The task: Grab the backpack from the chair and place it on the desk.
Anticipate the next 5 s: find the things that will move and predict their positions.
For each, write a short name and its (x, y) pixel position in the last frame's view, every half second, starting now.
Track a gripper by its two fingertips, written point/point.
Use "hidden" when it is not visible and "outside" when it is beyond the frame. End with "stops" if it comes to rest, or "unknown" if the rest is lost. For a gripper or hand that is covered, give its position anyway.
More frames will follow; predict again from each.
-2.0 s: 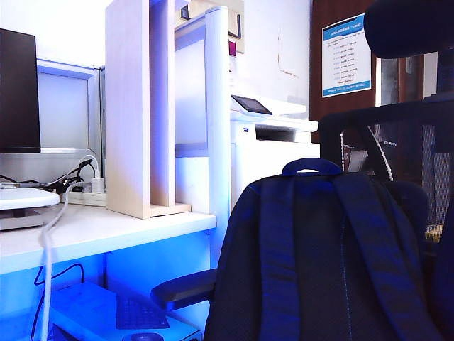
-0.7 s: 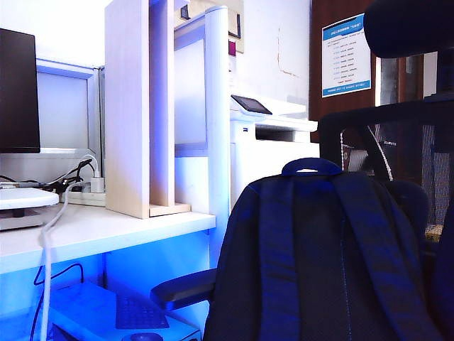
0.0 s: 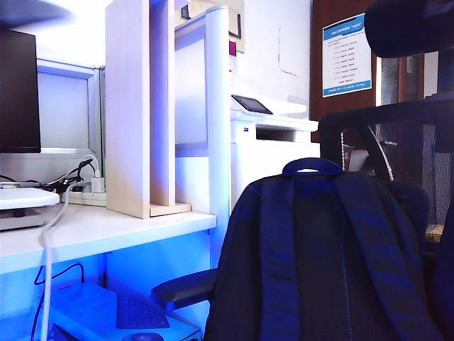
dark blue backpack: (321, 291) (321, 291) (321, 291) (321, 290) (321, 283) (307, 208) (226, 124) (60, 67) hidden hidden hidden
robot gripper: (71, 0)/(54, 16) (210, 86)/(183, 112) (250, 143)/(232, 166) (291, 181)/(275, 196) (288, 165)/(282, 171) outside outside outside outside outside outside

